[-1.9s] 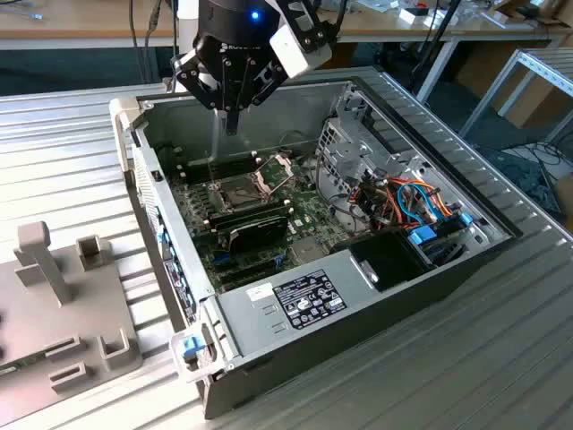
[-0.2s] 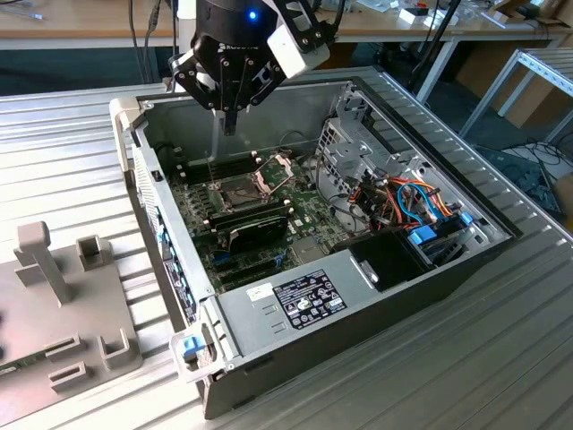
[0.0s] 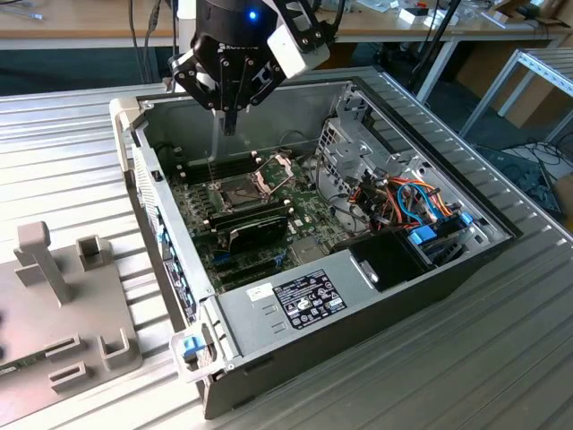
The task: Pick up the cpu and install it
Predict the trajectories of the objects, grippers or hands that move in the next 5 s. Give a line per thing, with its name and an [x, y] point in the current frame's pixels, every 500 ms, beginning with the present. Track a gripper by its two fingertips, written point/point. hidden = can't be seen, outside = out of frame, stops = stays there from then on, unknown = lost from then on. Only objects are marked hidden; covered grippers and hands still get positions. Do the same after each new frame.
gripper: [227, 131]/[226, 131] [226, 131]/[225, 131] [224, 132]/[224, 132] [223, 132]/[223, 132] [222, 132]/[222, 132] [221, 132]/[221, 132] [220, 132]/[219, 133] [218, 133]/[218, 133] [216, 133]/[216, 133] stops

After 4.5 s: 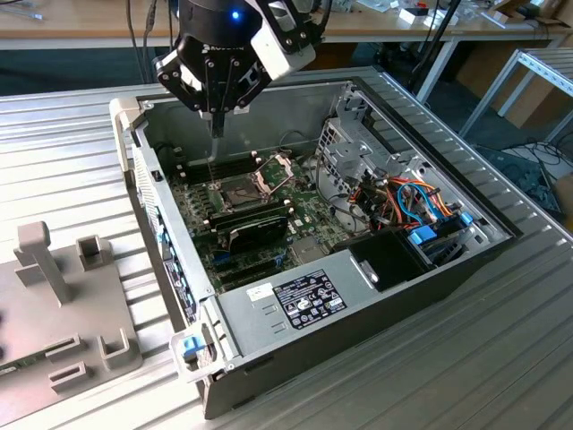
gripper: [215, 133]/[215, 133] [213, 134]/[213, 134] [210, 134]/[210, 134] [208, 135]/[207, 135] [204, 135]/[204, 135] [201, 136]/[200, 136] [197, 137]/[197, 137] [193, 137]/[193, 137] [188, 138]/[188, 138] [184, 139]/[184, 139] [180, 140]/[179, 140]

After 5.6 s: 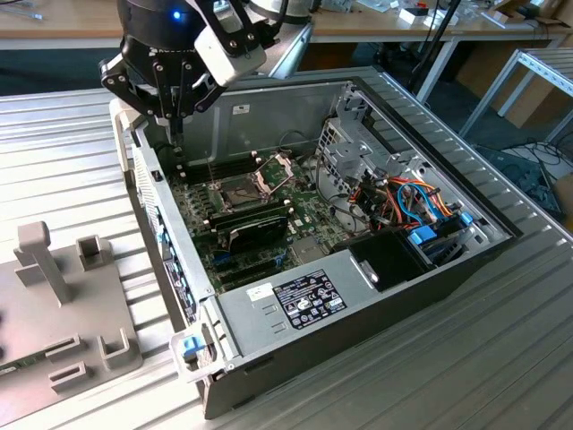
gripper: [175, 141]/[175, 141] [171, 141]/[170, 142] [168, 142]/[167, 142] [163, 143]/[163, 143] [159, 144]/[158, 144] [156, 144]/[156, 144] [154, 144]/[154, 145] [152, 145]/[152, 145] [149, 145]/[149, 145] [145, 146]/[144, 146] [139, 147]/[139, 147]

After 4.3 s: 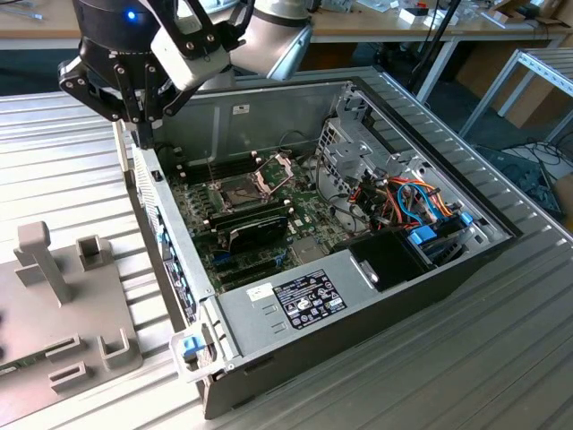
gripper: [147, 146]/[146, 146] [141, 147]/[140, 147] [138, 147]/[137, 148] [136, 148]/[135, 148] [133, 148]/[132, 148] [131, 149]/[130, 149] [124, 150]/[124, 150] [118, 151]/[117, 151] [112, 152]/[112, 152] [108, 153]/[107, 153] [102, 154]/[101, 154]

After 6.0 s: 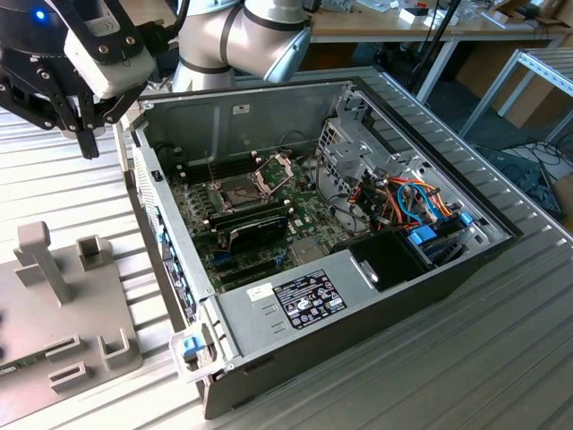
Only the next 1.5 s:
gripper: [93, 156]/[92, 156] [91, 156]/[90, 156] [83, 158]/[82, 158] [77, 158]/[77, 159]

